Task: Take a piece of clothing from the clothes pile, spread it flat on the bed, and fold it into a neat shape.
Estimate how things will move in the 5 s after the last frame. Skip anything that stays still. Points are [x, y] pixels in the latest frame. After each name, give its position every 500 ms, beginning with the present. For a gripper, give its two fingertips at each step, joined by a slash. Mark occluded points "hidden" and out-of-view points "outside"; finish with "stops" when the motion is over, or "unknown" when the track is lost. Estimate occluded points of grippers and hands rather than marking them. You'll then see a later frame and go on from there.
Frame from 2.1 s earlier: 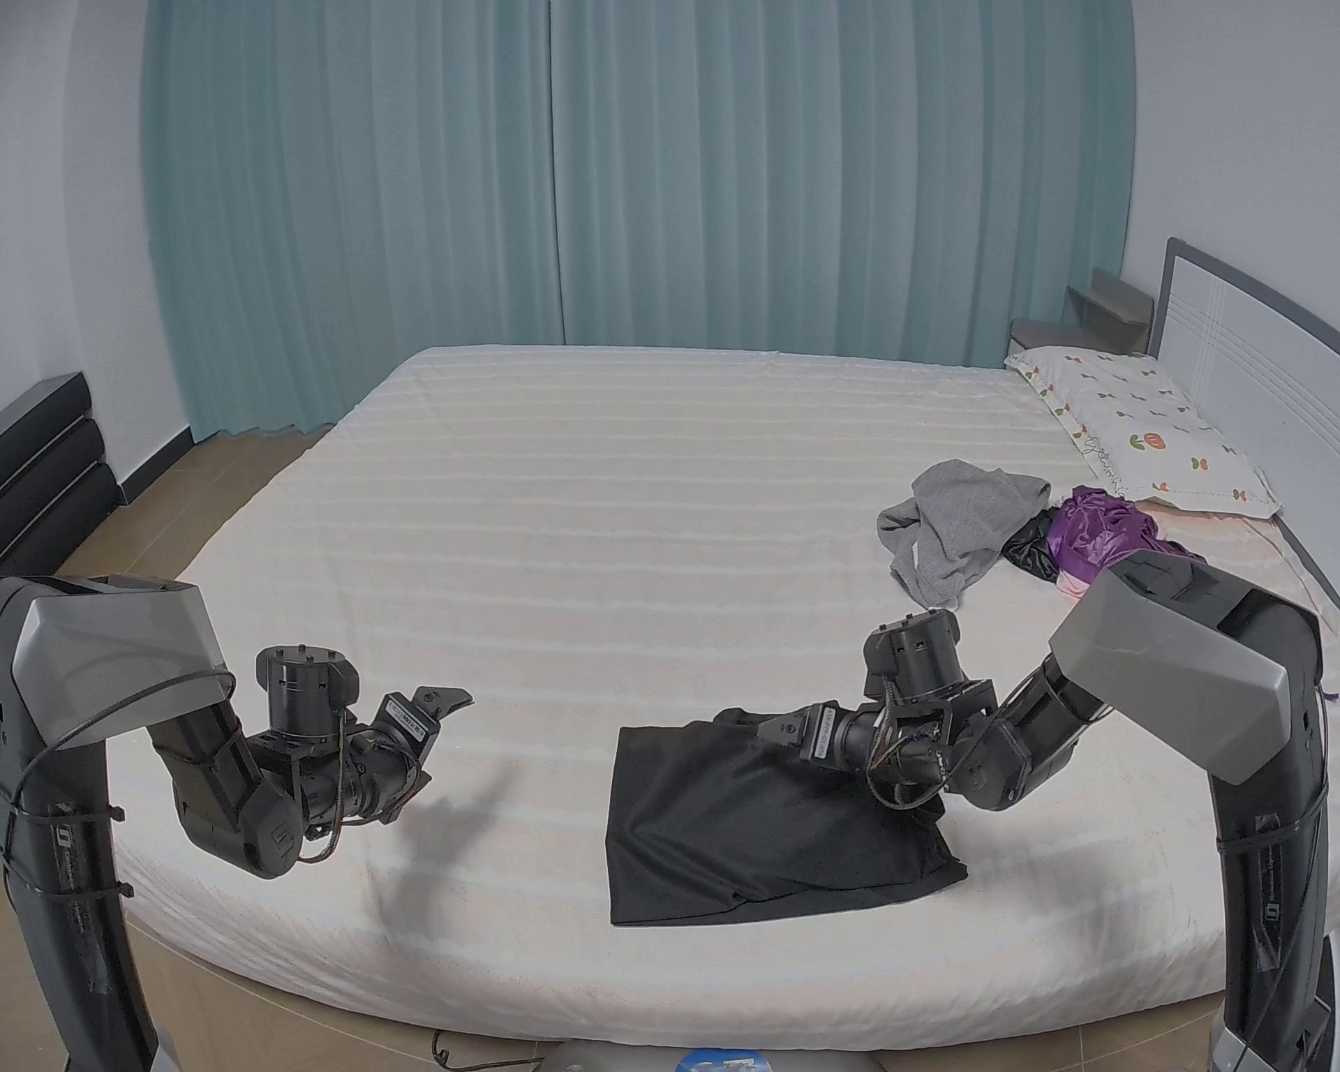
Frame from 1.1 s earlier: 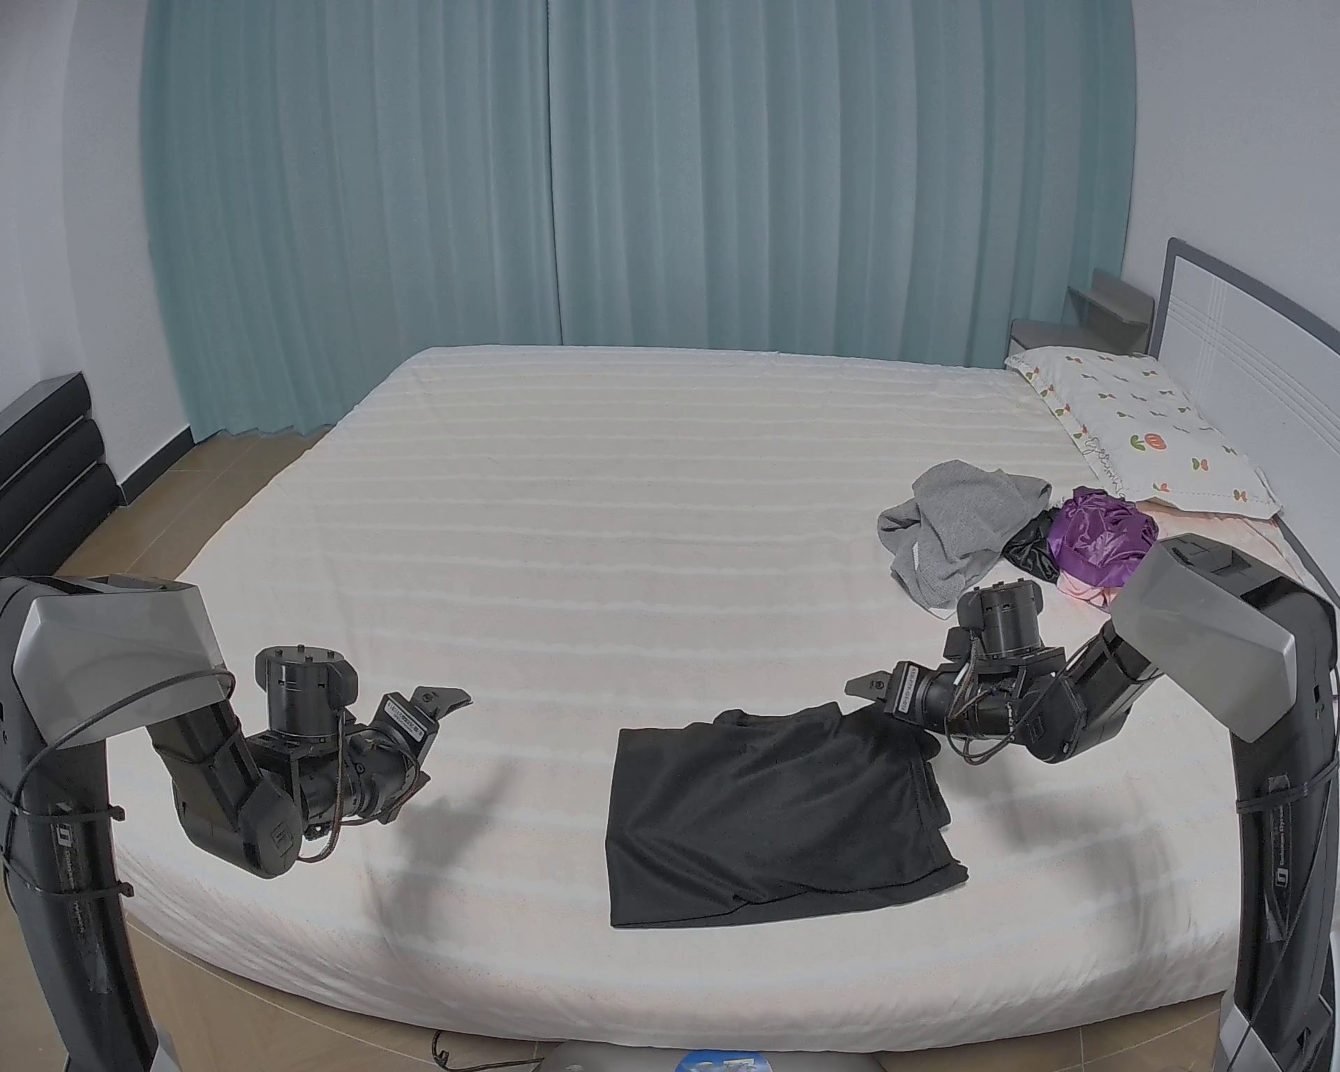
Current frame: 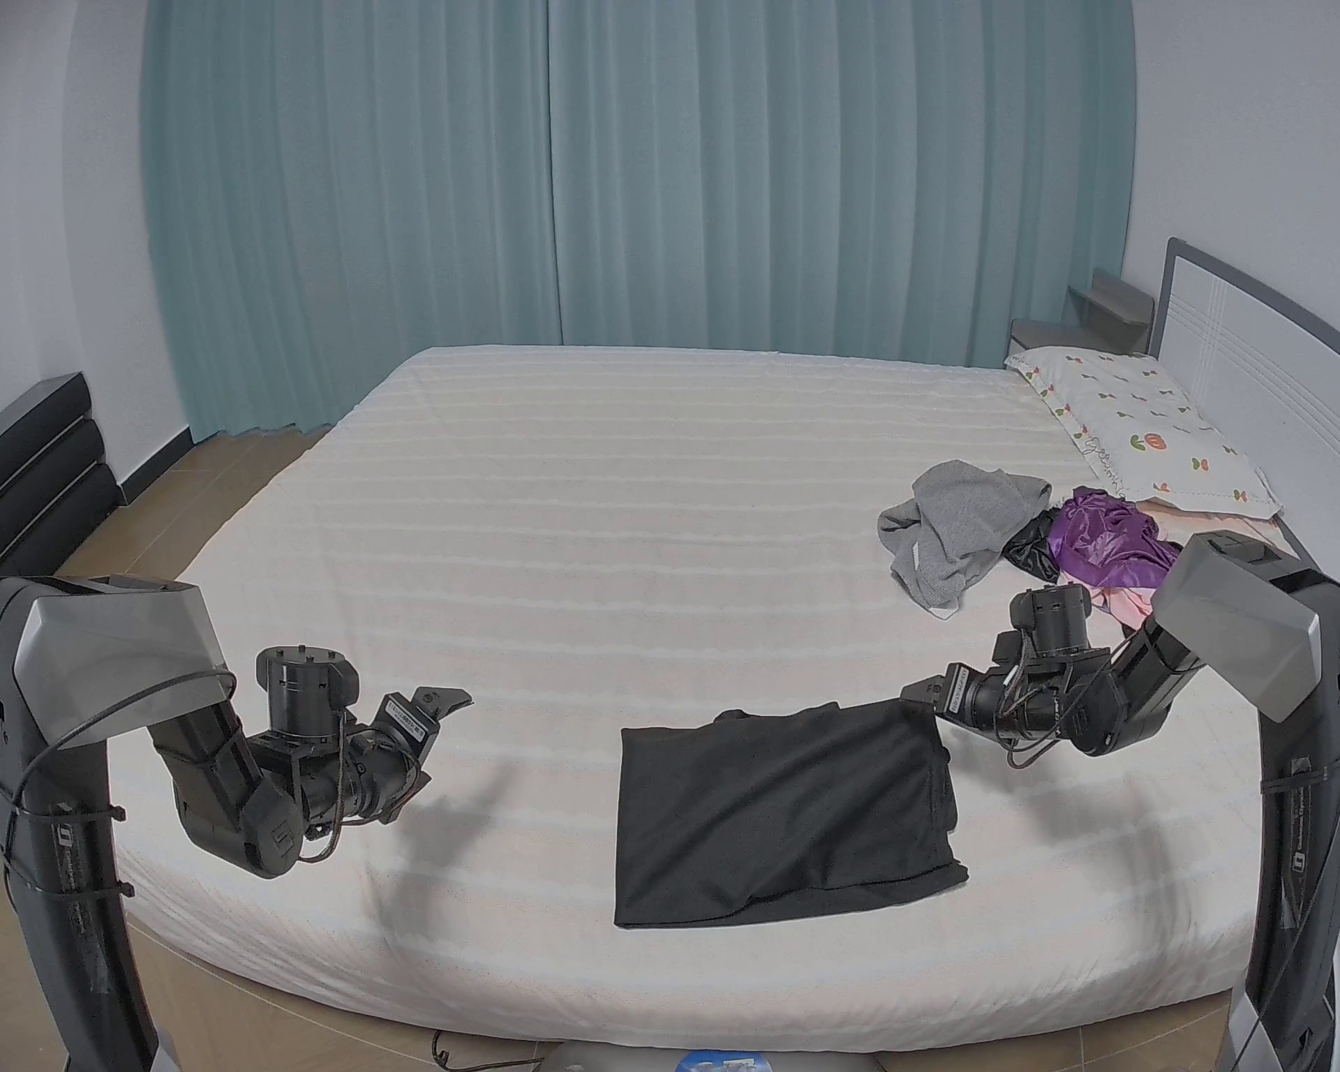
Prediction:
robot's right gripper: [905, 696]/[954, 718] [912, 778]/[975, 801] [894, 822]/[961, 836] [931, 839]/[935, 840] [959, 837]/[963, 838] [964, 856]/[991, 855] [926, 742]/[989, 767] [903, 695]/[941, 721] [934, 701]/[937, 704] [916, 691]/[953, 722] [930, 721]/[979, 769]

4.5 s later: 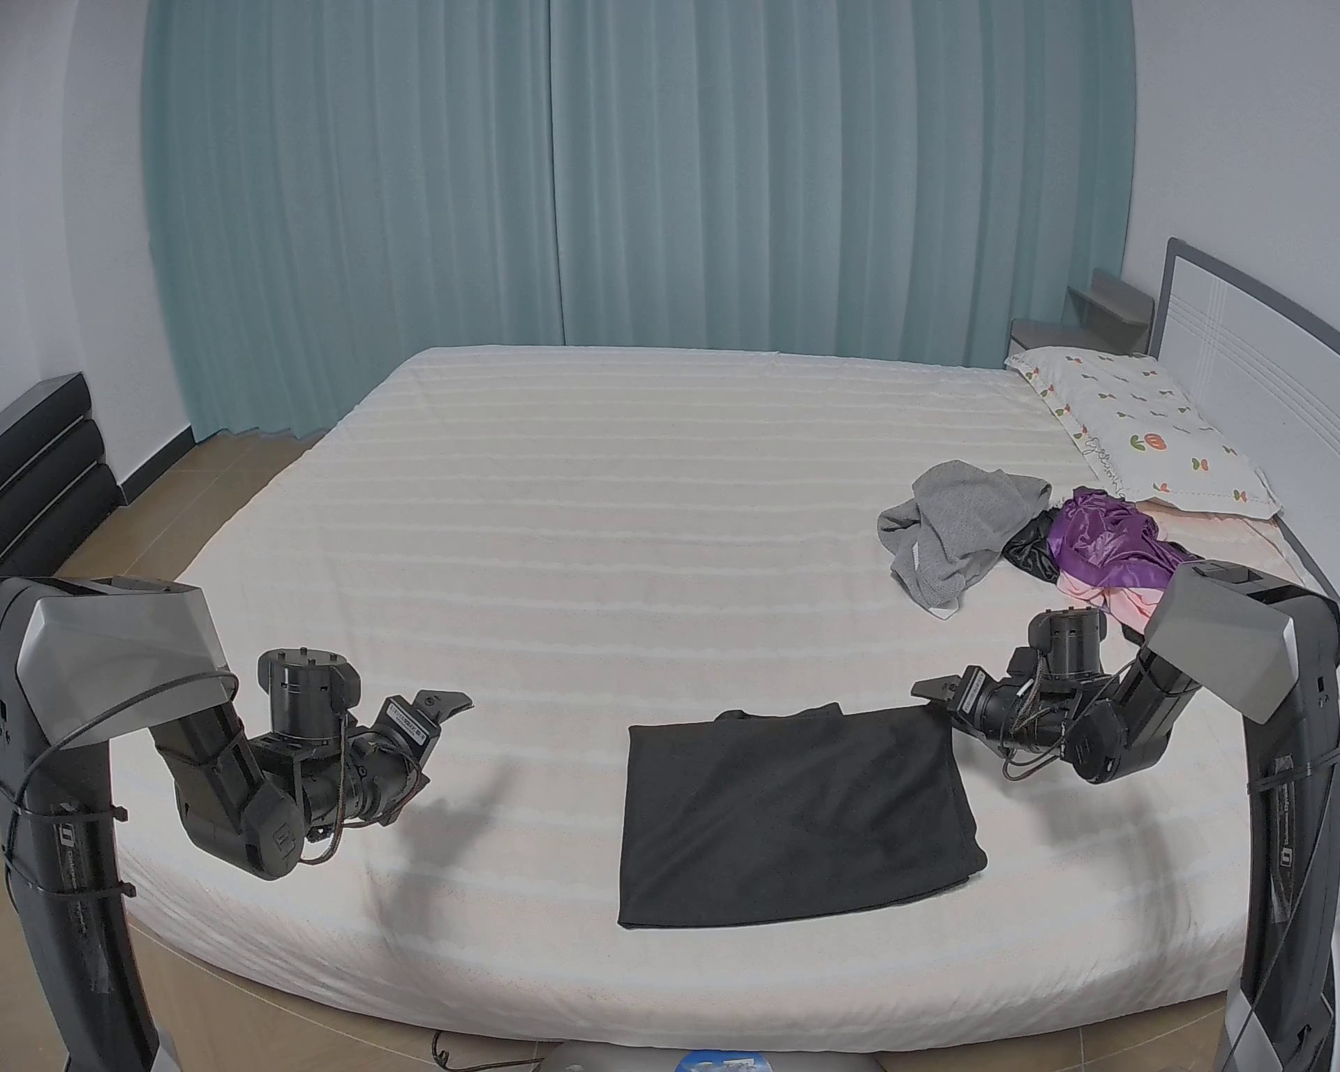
black garment: [798, 817] [795, 802] [793, 788] [770, 779] [717, 779] [673, 780] stops
robot's left gripper: [426, 778]/[467, 704] [428, 779]/[470, 706] [429, 782]/[472, 710] [431, 782]/[475, 710] [451, 787]/[498, 716] [494, 737]/[552, 673] [492, 717]/[555, 663] [518, 700]/[528, 691] [515, 695]/[519, 692] stops
robot's right gripper: [916, 691]/[953, 722] [930, 721]/[979, 769] [929, 750]/[979, 797] [928, 751]/[978, 798] [927, 742]/[977, 789] [898, 731]/[950, 776] [851, 683]/[910, 728] [821, 669]/[881, 712] [787, 662]/[845, 701] [821, 669]/[825, 672] [812, 665]/[832, 680]

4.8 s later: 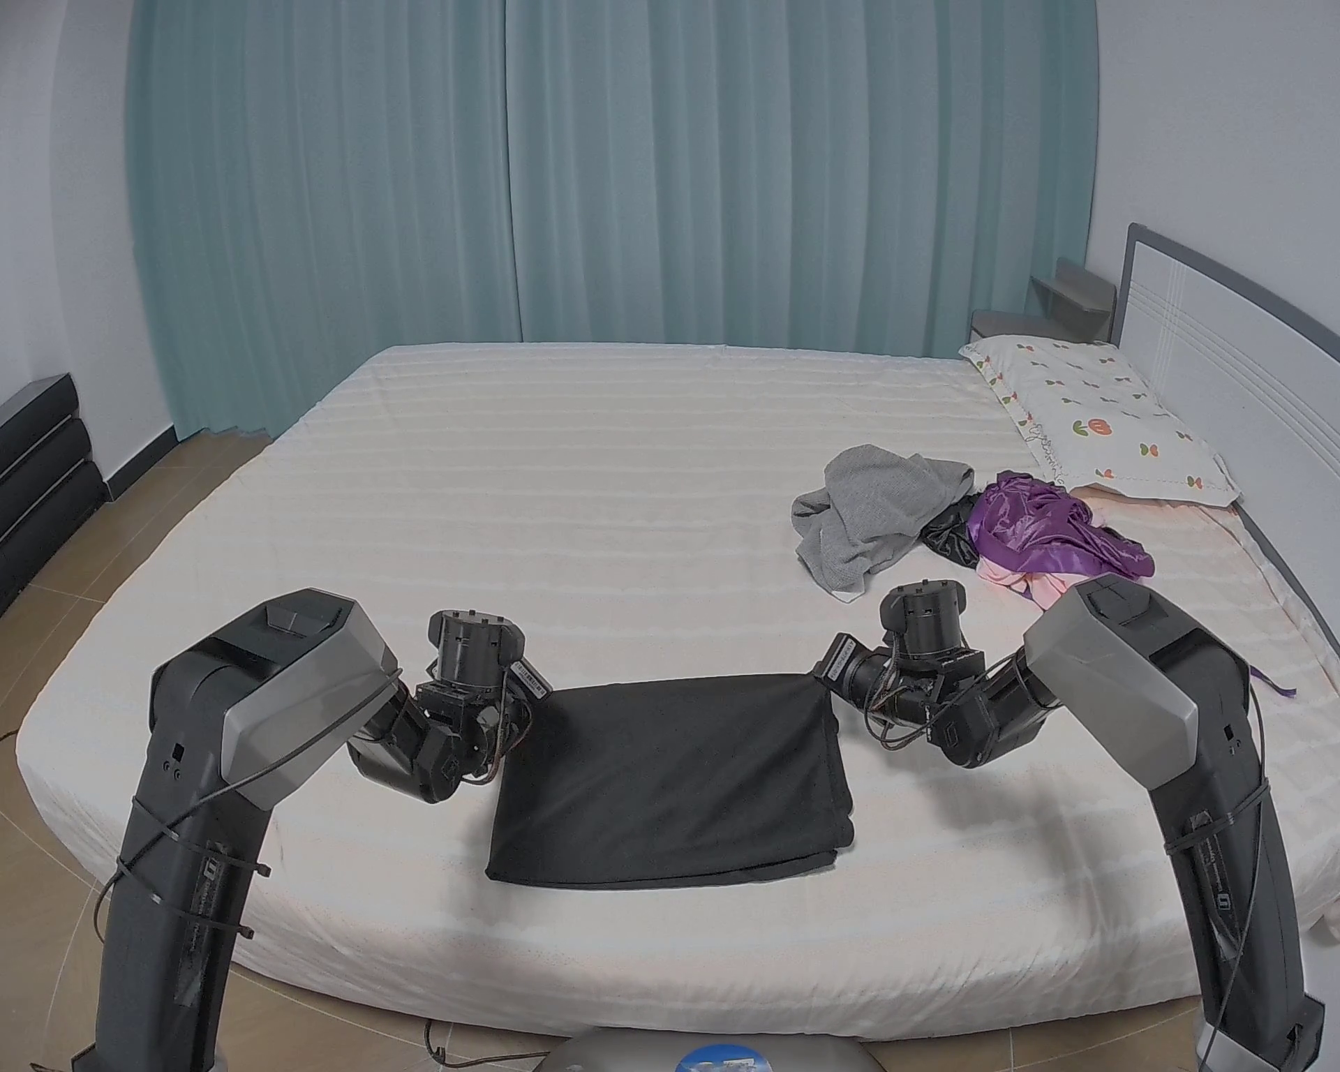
robot's left gripper: [513, 692]/[516, 689] [489, 714]/[539, 667] [481, 714]/[531, 651] [472, 715]/[522, 651] [471, 715]/[520, 651] [470, 715]/[520, 651] [476, 736]/[527, 672] [476, 776]/[543, 729] [489, 780]/[559, 739] [500, 782]/[560, 747] [527, 765]/[531, 762]
robot's right gripper: [821, 669]/[825, 672] [799, 662]/[858, 705] [824, 782]/[892, 816] [822, 806]/[874, 824] [848, 828]/[852, 829] [852, 831]/[860, 833] [843, 787]/[911, 822] [888, 737]/[943, 786] stops

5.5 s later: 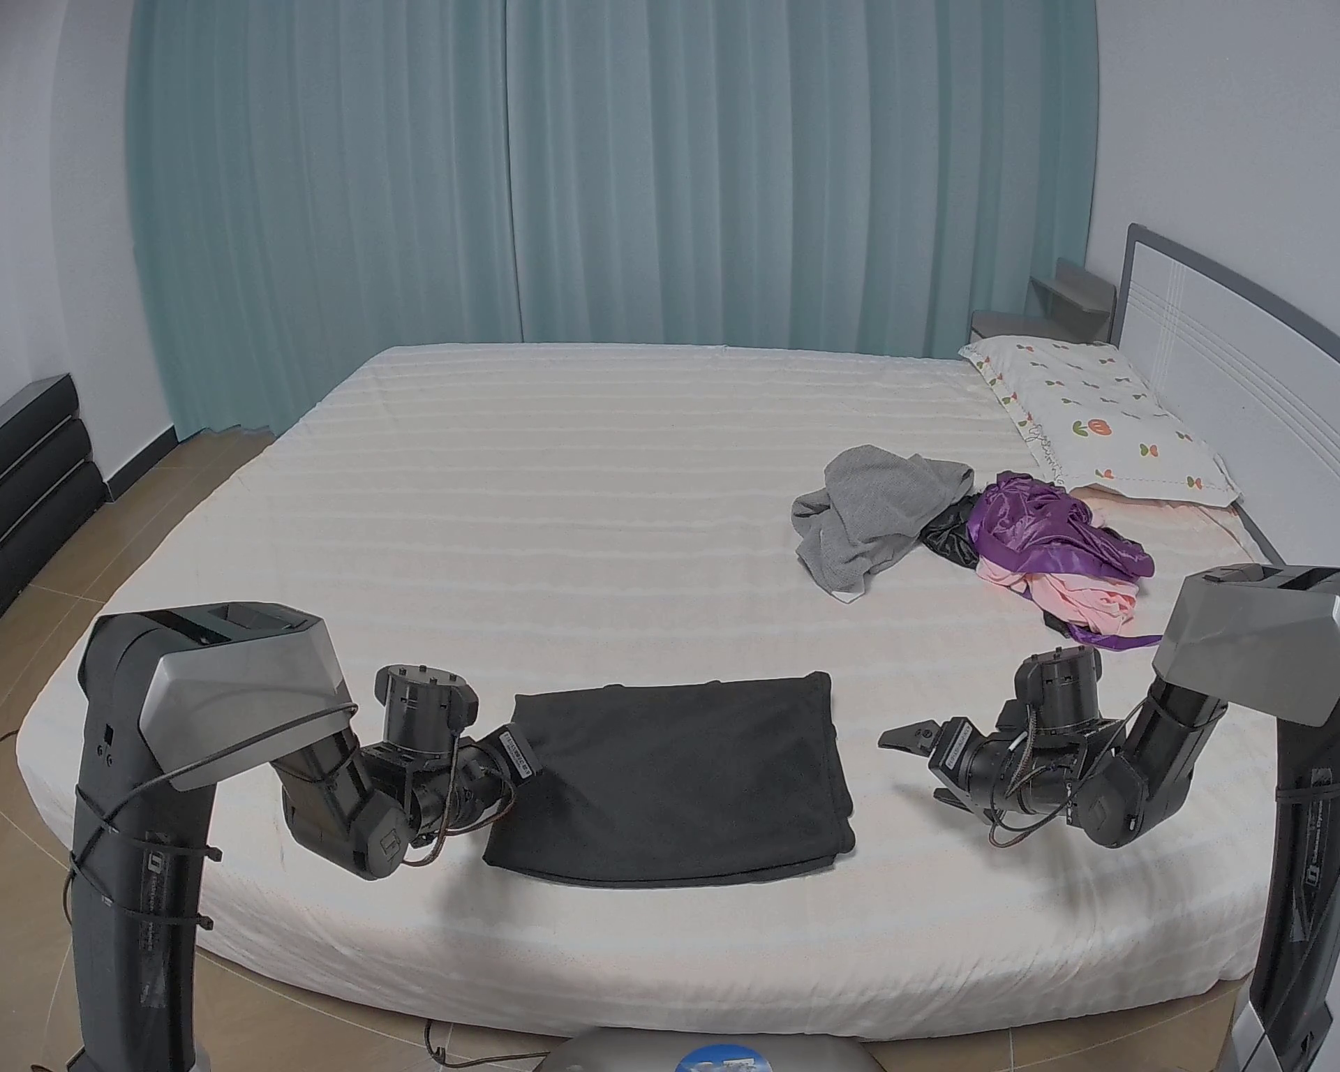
robot's left gripper: [524, 759]/[529, 756] [522, 759]/[527, 756] [517, 756]/[521, 753] [507, 750]/[512, 746] [503, 748]/[508, 746] [500, 753]/[505, 750] [498, 751]/[503, 747] [500, 754]/[505, 751] [509, 778]/[514, 775] [478, 795]/[549, 750] [466, 763]/[534, 710]

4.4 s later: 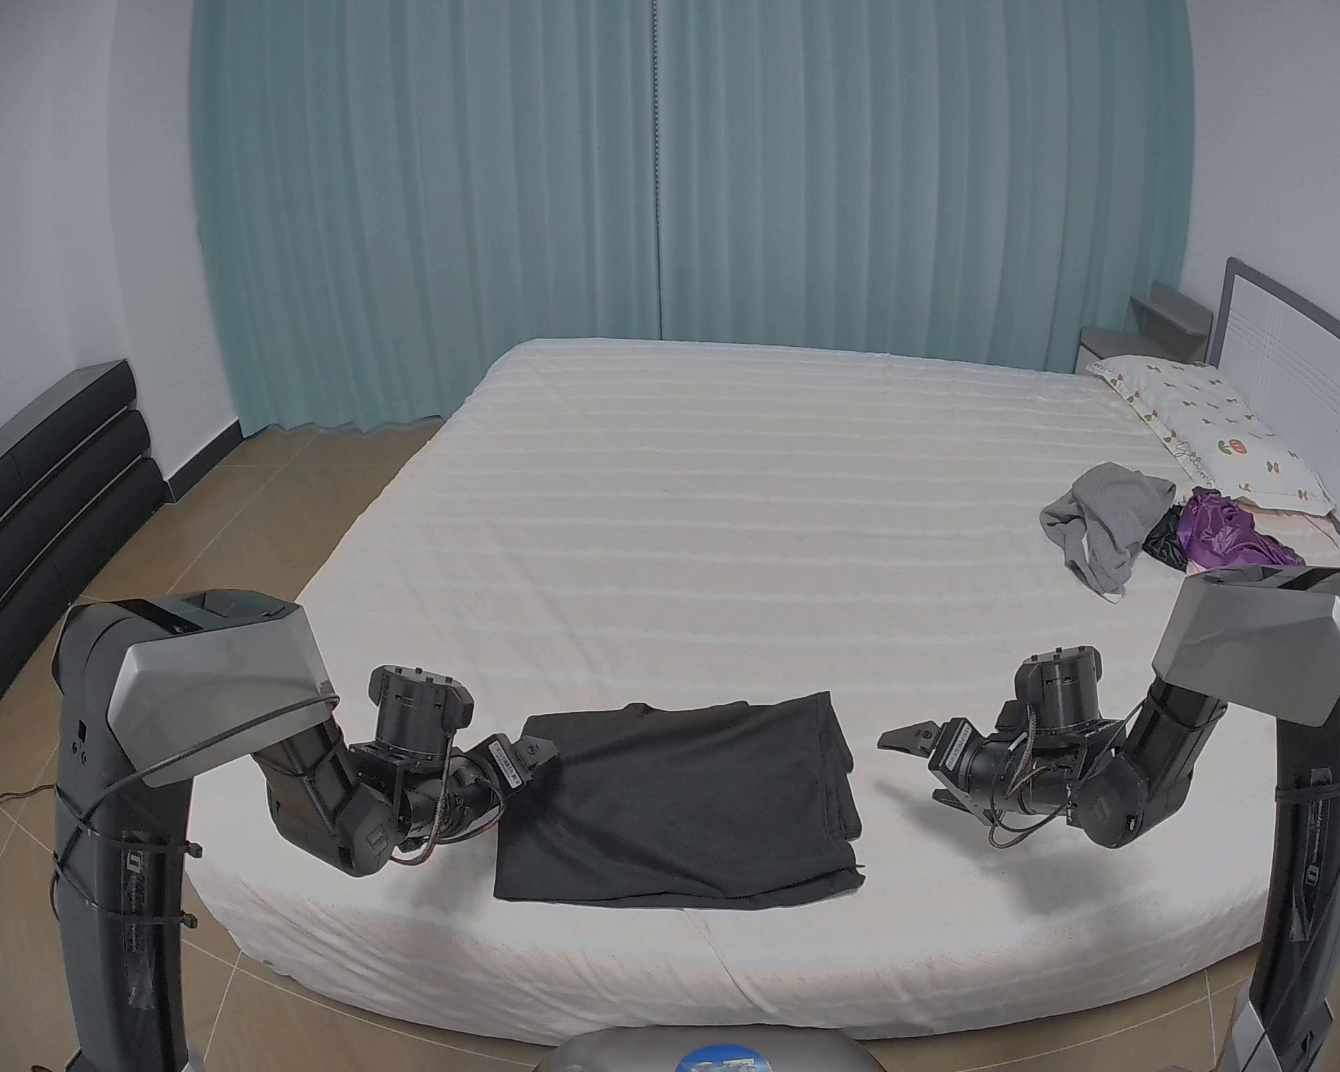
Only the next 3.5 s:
robot's left gripper: [478, 796]/[549, 751] [474, 774]/[539, 721] [432, 678]/[508, 622] [283, 612]/[361, 534] [80, 649]/[146, 581] outside outside outside/[40, 850]
robot's right gripper: [882, 743]/[936, 794] [881, 739]/[933, 792] [926, 653]/[980, 715] [1091, 611]/[1146, 662] [1260, 748]/[1305, 744] [1321, 843]/outside outside [1302, 857]/outside

